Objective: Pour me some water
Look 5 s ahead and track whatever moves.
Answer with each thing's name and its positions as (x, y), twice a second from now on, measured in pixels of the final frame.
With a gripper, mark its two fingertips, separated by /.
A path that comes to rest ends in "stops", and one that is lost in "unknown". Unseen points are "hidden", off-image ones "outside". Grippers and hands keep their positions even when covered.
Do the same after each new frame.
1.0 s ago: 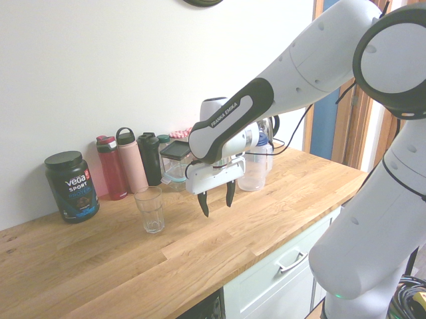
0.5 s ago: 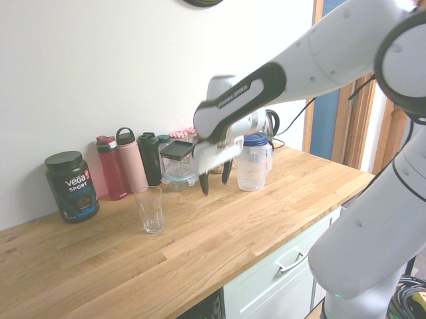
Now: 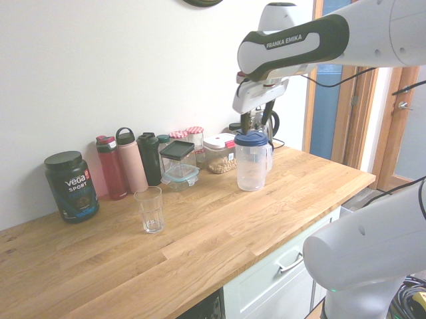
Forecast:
clear pitcher with blue lid: (253, 160) (253, 160) (253, 160) (253, 160) (253, 160) (251, 158) (245, 150) (213, 141) (185, 165) (183, 168) (184, 174)
Franka gripper with black fingers: (245, 134)/(263, 124) (269, 145)/(285, 135) (262, 157)/(277, 148) (257, 161)/(272, 153) (261, 161)/(270, 155) (262, 158)/(266, 155) (257, 149)/(261, 146) (230, 132)/(233, 131) (201, 151)/(203, 149) (195, 152)/(196, 149) (192, 158)/(194, 156)

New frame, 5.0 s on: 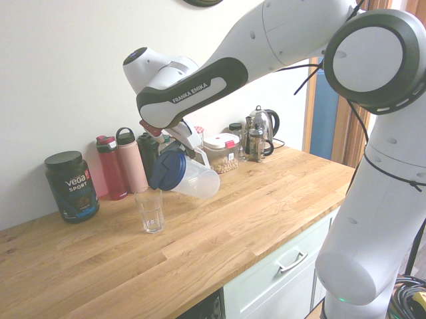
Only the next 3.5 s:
clear pitcher with blue lid: (184, 174) (180, 172) (180, 172) (194, 150) (229, 139) (250, 131) (253, 145) (255, 154)
Franka gripper with black fingers: (192, 158)/(194, 156) (188, 157)/(190, 155) (188, 157)/(190, 154) (208, 136)/(210, 134) (245, 130)/(248, 128) (265, 127)/(268, 125) (266, 142)/(269, 140) (267, 153)/(270, 151)

